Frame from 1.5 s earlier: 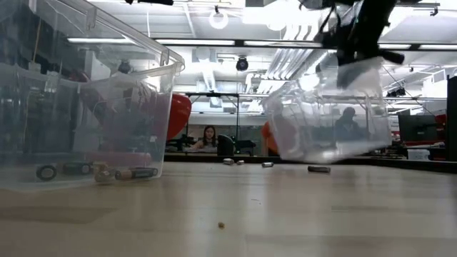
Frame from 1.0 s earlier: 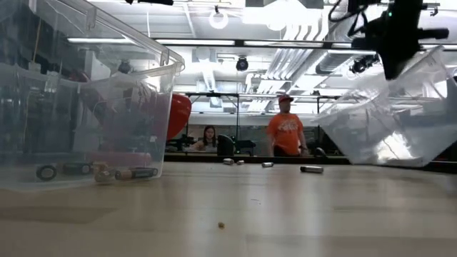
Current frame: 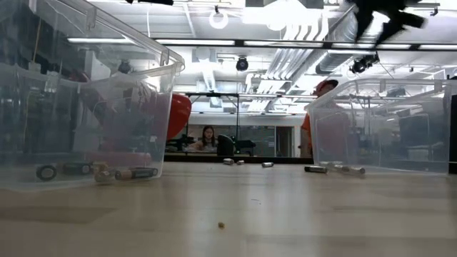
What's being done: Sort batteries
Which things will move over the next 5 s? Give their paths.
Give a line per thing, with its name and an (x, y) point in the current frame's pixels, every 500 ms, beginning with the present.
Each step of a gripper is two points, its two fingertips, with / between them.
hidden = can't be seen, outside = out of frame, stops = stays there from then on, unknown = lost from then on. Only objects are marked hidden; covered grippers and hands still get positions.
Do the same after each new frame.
small clear plastic bin: (384, 127) (384, 127) (384, 127) (384, 127) (384, 127) (384, 127) (384, 127) (384, 127) (384, 127) (384, 127) (369, 131)
silver and black battery: (268, 165) (268, 165) (268, 165) (268, 165) (266, 165) (263, 165) (266, 107) (331, 82) (349, 115) (352, 160) (343, 167)
robot's left gripper: (174, 3)/outside (176, 2)/outside (177, 1)/outside (178, 1)/outside (178, 3)/outside (177, 3)/outside (177, 4)/outside (181, 1)/outside (229, 22)/(235, 7) (228, 30)/(233, 16) (225, 35)/(231, 22)
robot's right gripper: (355, 50)/(371, 54) (245, 61)/(255, 71) (241, 129)/(254, 131) (259, 155)/(272, 155) (259, 167)/(273, 167) (258, 168)/(267, 168) (250, 113)/(251, 113) (337, 76)/(337, 76) (332, 68)/(342, 73) (367, 47)/(367, 49) (362, 103)/(362, 103)

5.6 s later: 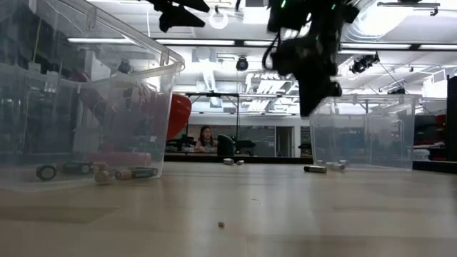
silver and black battery: (316, 169) (316, 169) (315, 170) (279, 128) (328, 93) (335, 149) (333, 165) stops
silver and black battery: (240, 163) (240, 163) (240, 163) (240, 163) (240, 163) (240, 163) (240, 163) (240, 163) (244, 163) (262, 163) (269, 164)
robot's left gripper: (205, 26)/(209, 12) (204, 27)/(209, 14) (204, 28)/(209, 15) (203, 28)/(208, 16) (203, 30)/(207, 18) (204, 28)/(208, 16) (188, 15)/(193, 4) (179, 9)/outside (177, 13)/(182, 1) stops
robot's right gripper: (304, 116)/(304, 116) (299, 148)/(301, 147) (313, 173)/(317, 171) (279, 142)/(280, 142) (325, 82)/(325, 82) (326, 88)/(335, 90) (253, 101)/(263, 107) (235, 148)/(246, 150) (238, 160)/(247, 162) (266, 163)/(266, 163) (270, 162)/(270, 162)

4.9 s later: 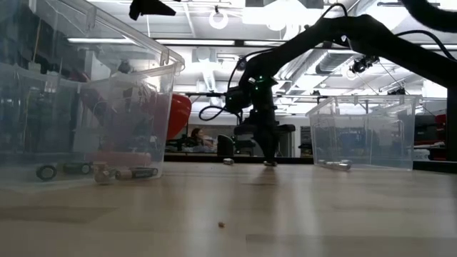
silver and black battery: (270, 163) (267, 164) (267, 132) (287, 90) (344, 88) (355, 165) stops
robot's left gripper: (177, 14)/(182, 1) (176, 15)/(182, 1) (176, 15)/(182, 2) (187, 20)/(193, 6) (226, 29)/(232, 13) (236, 86)/(246, 79) (237, 135)/(249, 133) (225, 157)/(238, 155) (219, 160)/(232, 158) (217, 158)/(225, 157) (214, 152)/(219, 152)
robot's right gripper: (271, 162)/(271, 162) (270, 172)/(275, 171) (275, 166)/(276, 166) (282, 88)/(282, 88) (354, 77)/(355, 77) (350, 99)/(360, 101) (337, 95)/(348, 98) (337, 95)/(347, 98) (336, 94)/(345, 97) (334, 94)/(343, 97) (330, 92)/(340, 96)

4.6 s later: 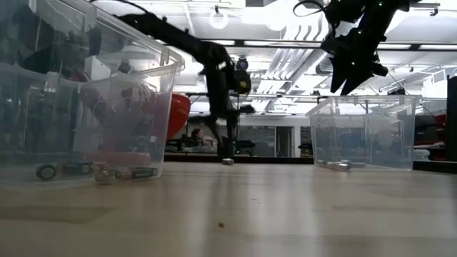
thick silver-ended battery: (228, 161) (228, 161) (228, 161) (228, 161) (227, 161) (223, 161) (222, 146) (223, 120) (224, 94) hidden hidden
robot's left gripper: (220, 150)/(228, 149) (219, 154)/(224, 153) (225, 152)/(226, 153) (229, 150)/(225, 152) (229, 156)/(226, 157) (230, 160)/(227, 160) (212, 166)/(209, 167) (210, 165)/(210, 165) (226, 102)/(226, 101) outside (46, 41)/(38, 32)
robot's right gripper: (333, 93)/(342, 96) (329, 91)/(338, 95) (323, 88)/(333, 93) (319, 86)/(329, 91) (319, 86)/(329, 91) (318, 84)/(327, 90) (317, 83)/(326, 88) (317, 83)/(326, 88) (316, 83)/(326, 88) (298, 67)/(306, 75) (281, 41)/(286, 52)

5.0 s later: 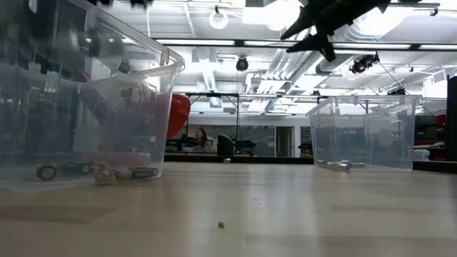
large clear plastic bin: (82, 99) (86, 99) (89, 100) (89, 100) (89, 100) stops
thick silver-ended battery: (227, 161) (227, 161) (227, 161) (227, 161) (229, 161) (232, 162) (205, 160) hidden hidden hidden hidden
robot's left gripper: (46, 41)/(38, 32) (110, 110)/(108, 105) (93, 100)/(93, 91) (110, 92)/(115, 84) (120, 89)/(123, 80) (123, 89)/(126, 81) (125, 89)/(131, 80) (127, 89)/(133, 81) (142, 74)/(148, 64) (139, 60)/(148, 60) (137, 88)/(148, 89)
robot's right gripper: (281, 41)/(286, 52) (236, 64)/(243, 75) (219, 127)/(229, 130) (224, 157)/(233, 159) (226, 163)/(234, 165) (231, 164)/(235, 166) (243, 149)/(243, 149) (247, 96)/(247, 96) (233, 90)/(233, 90) (216, 77)/(216, 77) (211, 73)/(211, 73)

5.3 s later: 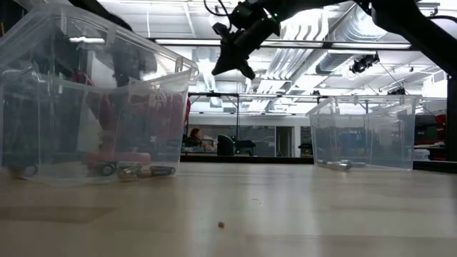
robot's left gripper: (131, 121)/(140, 121) (134, 148)/(142, 147) (129, 154)/(136, 155) (146, 163)/(148, 163) (155, 131)/(156, 131) (160, 83)/(161, 83) (173, 76)/(173, 76) (195, 60)/(195, 59) (199, 55)/(200, 55) (194, 62)/(194, 61) (191, 64)/(192, 63)
robot's right gripper: (213, 73)/(213, 73) (219, 74)/(219, 74) (218, 73)/(218, 73) (215, 71)/(215, 71) (217, 73)/(217, 73) (342, 86)/(342, 86) outside outside outside (296, 166)/outside outside

